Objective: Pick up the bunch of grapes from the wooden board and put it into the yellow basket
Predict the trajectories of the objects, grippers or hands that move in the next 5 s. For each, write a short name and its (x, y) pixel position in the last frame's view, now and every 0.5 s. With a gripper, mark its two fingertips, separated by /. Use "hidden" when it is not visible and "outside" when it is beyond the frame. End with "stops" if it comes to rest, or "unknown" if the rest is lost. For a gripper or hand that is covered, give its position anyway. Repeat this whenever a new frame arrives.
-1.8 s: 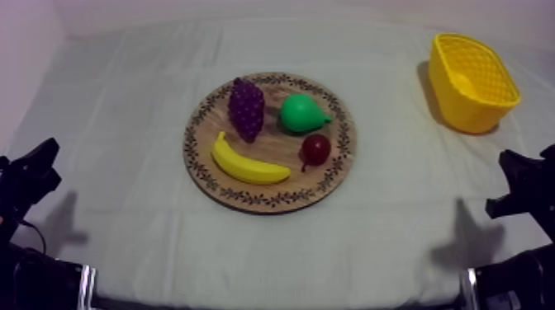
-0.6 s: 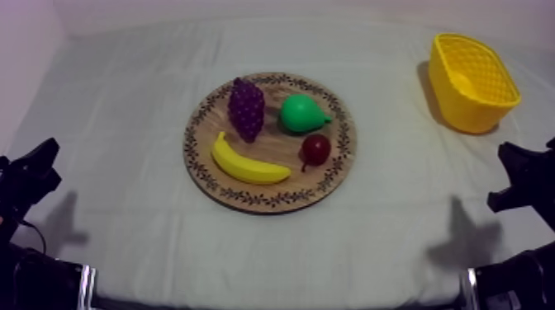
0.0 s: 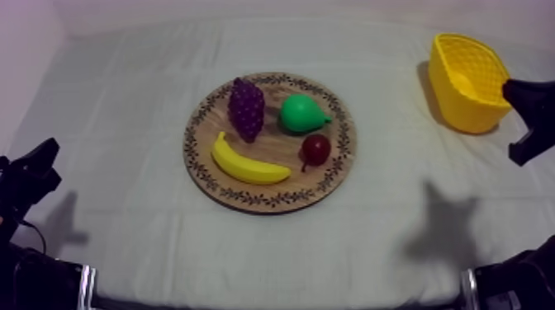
robot's right gripper: (512, 95)/(512, 95) (485, 26)/(486, 25) outside outside outside (255, 16)/(255, 16) (242, 35)/(269, 27) (216, 50)/(283, 31) (226, 78)/(285, 59) (228, 104)/(279, 84) (232, 112)/(275, 93)

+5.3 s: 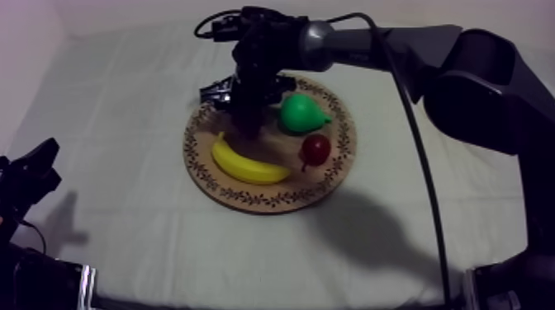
purple bunch of grapes: (246, 109) (288, 67) (330, 25) (386, 0) (463, 2) (489, 34) (484, 54) (475, 69) (466, 84) stops
robot's right gripper: (235, 113)/(269, 97) (245, 91)/(279, 77) (291, 31)/(329, 19) outside outside (482, 32)/(513, 31) (467, 69)/(500, 68) (456, 59)/(497, 58) (482, 34)/(520, 35) (497, 39)/(531, 35) (507, 78)/(538, 67)

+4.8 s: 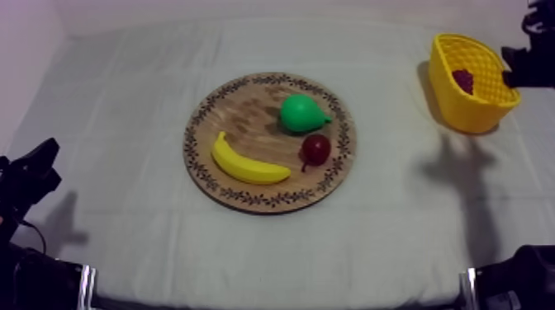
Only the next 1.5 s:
robot's right gripper: (505, 61)/(537, 53) (505, 111)/(534, 96) (512, 151)/(519, 146) (515, 157)/(516, 156)

